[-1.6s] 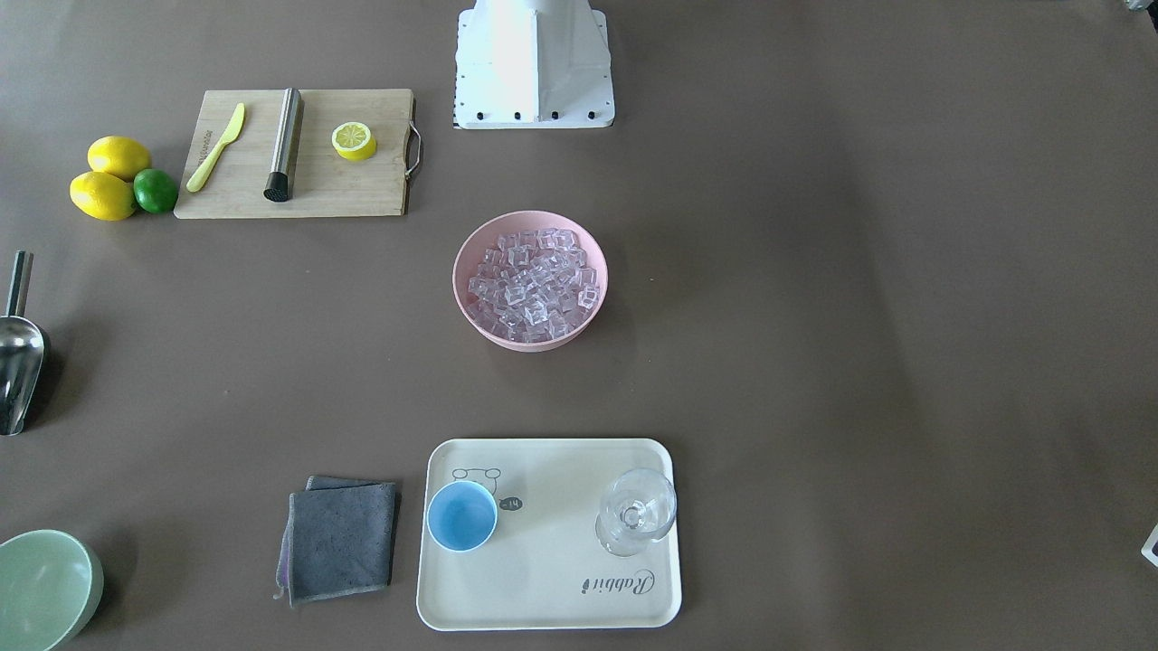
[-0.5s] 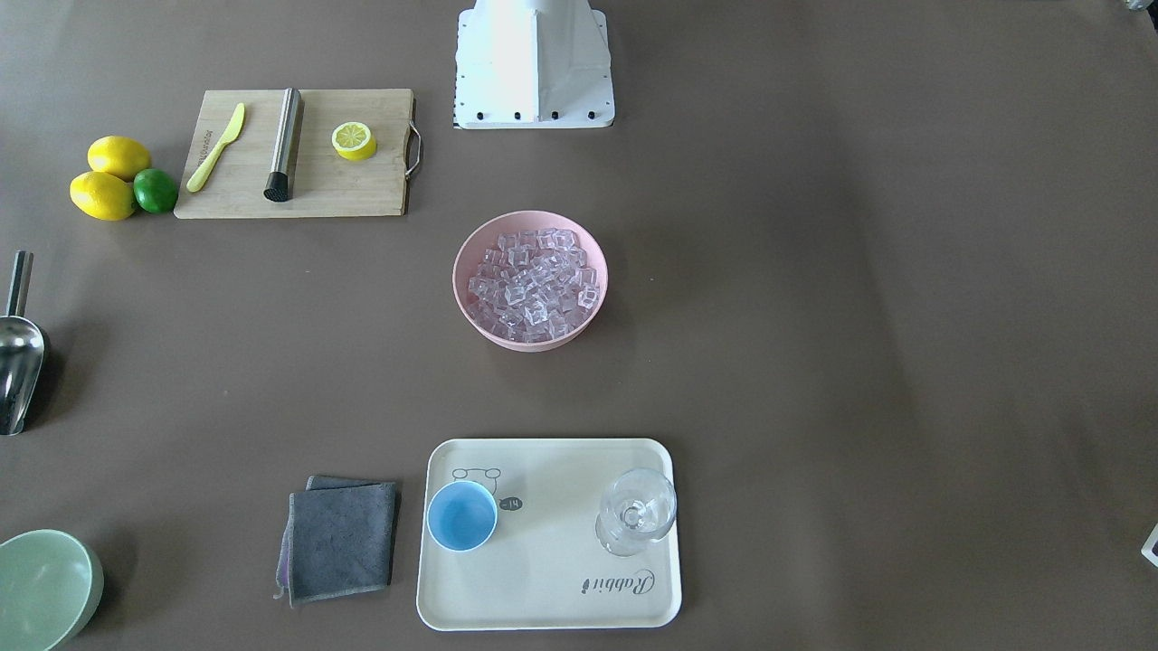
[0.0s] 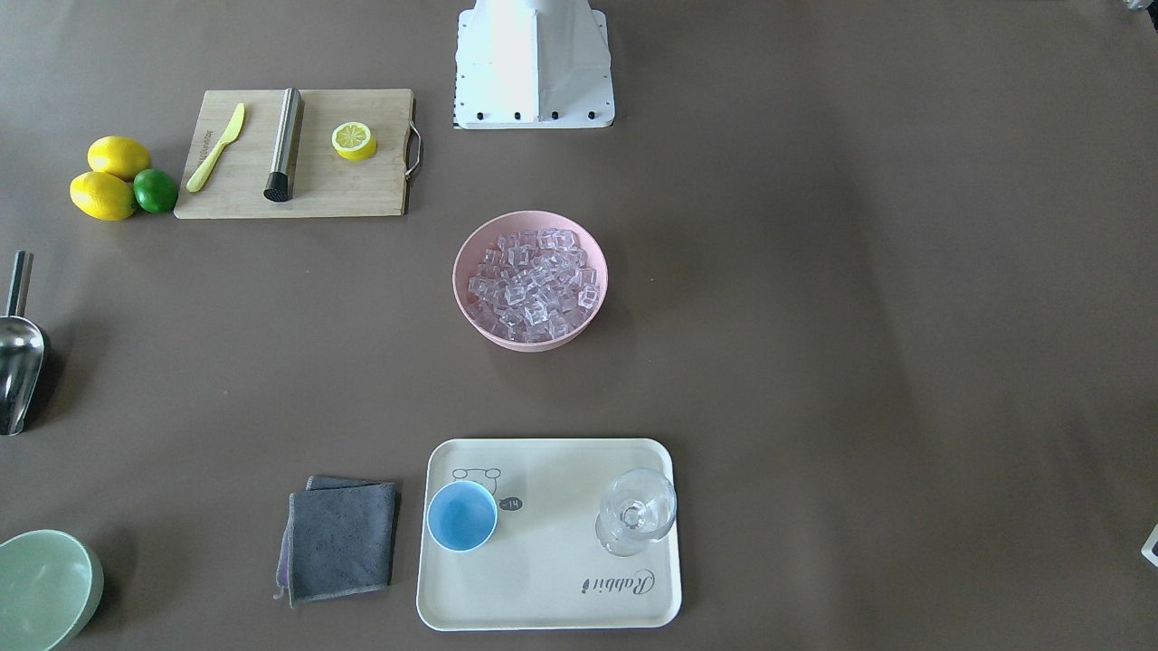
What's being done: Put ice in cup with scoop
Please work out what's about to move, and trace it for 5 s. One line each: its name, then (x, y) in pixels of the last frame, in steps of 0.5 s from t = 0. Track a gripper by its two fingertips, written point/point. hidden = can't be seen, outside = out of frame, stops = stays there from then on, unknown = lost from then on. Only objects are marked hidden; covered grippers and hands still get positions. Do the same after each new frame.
metal scoop: (14, 354) (14, 354) (14, 354) (14, 354) (14, 354) (14, 347) (14, 339) (21, 343) (29, 348) (100, 316) (192, 283)
robot's left gripper: outside outside outside outside/(1126, 299) (1081, 327)/(1012, 300) (939, 310)/(886, 266) (833, 293)/(795, 238) (751, 295)/(731, 237) (659, 303)/(649, 248) (616, 298)/(611, 247) (606, 303)/(601, 252)
robot's right gripper: outside outside (13, 282)/outside (43, 294)/outside (60, 292)/(9, 293) (45, 276)/(30, 277) (15, 264)/outside (16, 283)/outside outside (29, 238)/(10, 249) (144, 214)/(128, 226)

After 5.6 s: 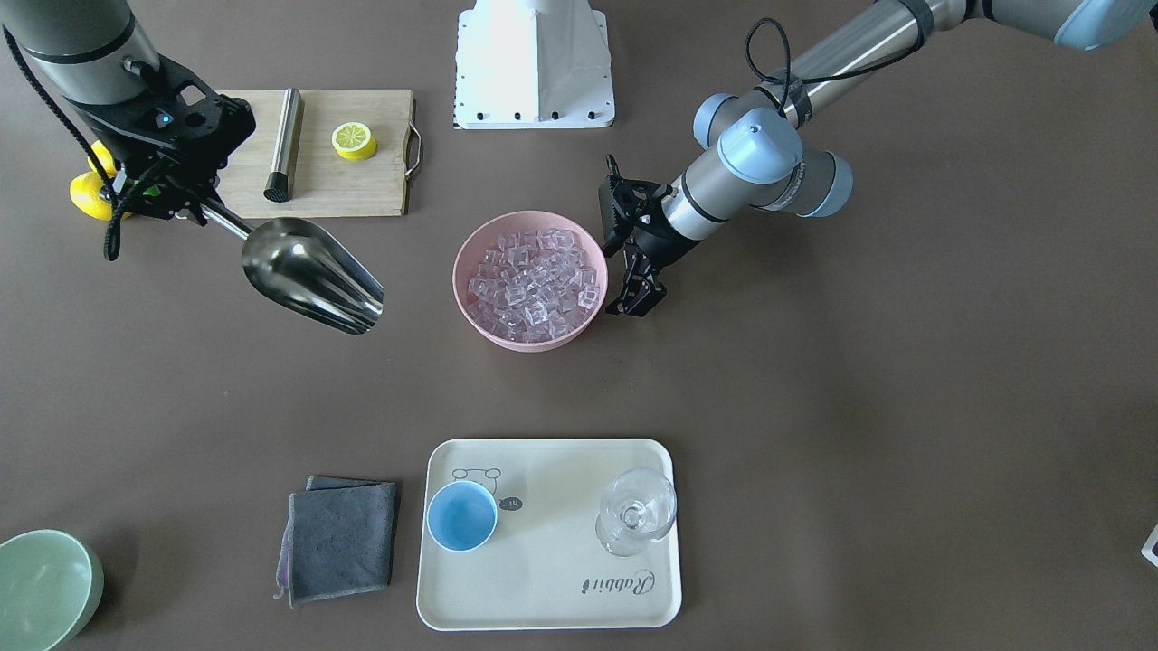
metal scoop: (297, 264) (337, 244) (377, 225) (415, 222) (452, 231) (462, 241) (471, 250) (480, 259) (494, 258) (508, 257) (492, 254)
robot's right gripper: (263, 198)/(251, 212) (286, 173)/(275, 186) (326, 157)/(318, 170) (362, 171)/(356, 184) (377, 187)/(372, 200) (400, 207)/(396, 220) (406, 232)/(403, 244) (406, 239)/(403, 251) (415, 259)/(411, 271) (427, 250)/(423, 262) (414, 223)/(410, 236)

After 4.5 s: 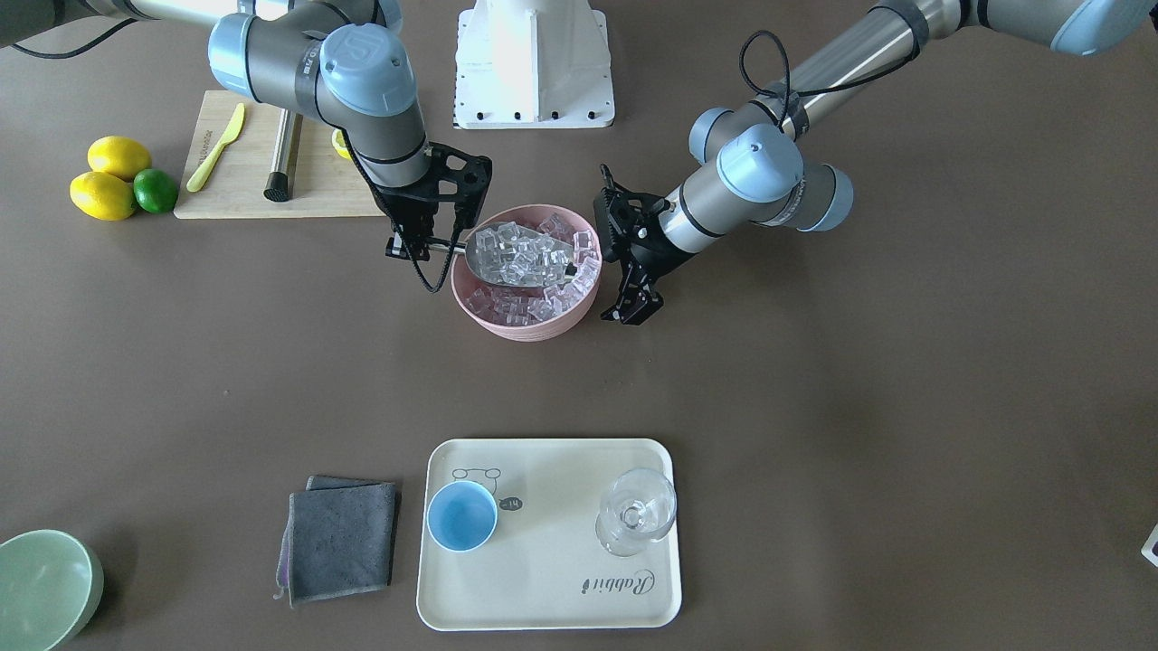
metal scoop: (508, 257) (491, 253) (473, 250) (412, 303) (344, 365) (337, 407) (352, 443) (366, 475) (366, 466) (367, 457) (368, 451)
robot's left gripper: (606, 319)/(597, 265) (606, 319)/(597, 265) (609, 319)/(600, 264) (624, 323)/(614, 268) (642, 314)/(631, 259) (690, 302)/(676, 247) (807, 343)/(777, 286) (1018, 358)/(946, 320) outside/(1083, 315) outside outside
robot's right gripper: (427, 247)/(423, 259) (413, 223)/(408, 236) (379, 234)/(372, 248) (305, 285)/(293, 297) (276, 328)/(262, 340) (287, 345)/(273, 358) (286, 364)/(271, 378) (286, 383)/(271, 397) (282, 370)/(267, 384) (278, 363)/(263, 377) (273, 357)/(259, 372)

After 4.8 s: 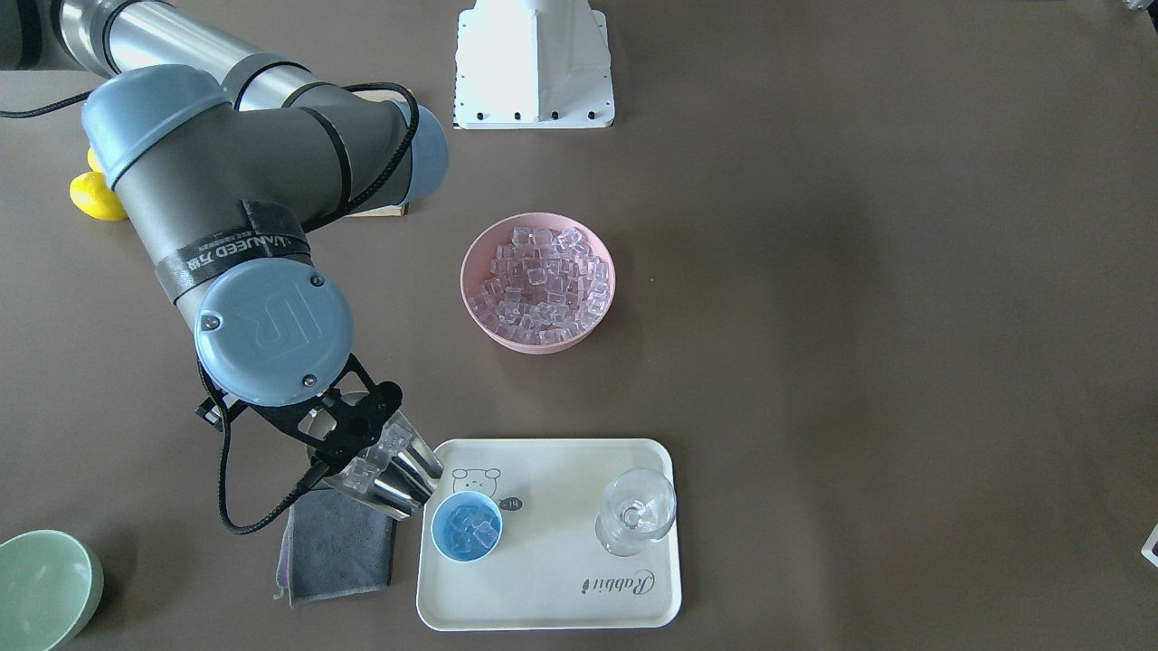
metal scoop: (367, 452) (369, 450) (371, 449) (359, 449) (213, 430) (66, 412) (7, 374) hidden hidden hidden hidden
robot's right gripper: (275, 362)/(260, 376) (268, 356)/(253, 372) (263, 362)/(249, 378) (265, 362)/(251, 378) (216, 344)/(200, 359) (75, 308)/(54, 315) outside outside outside outside outside

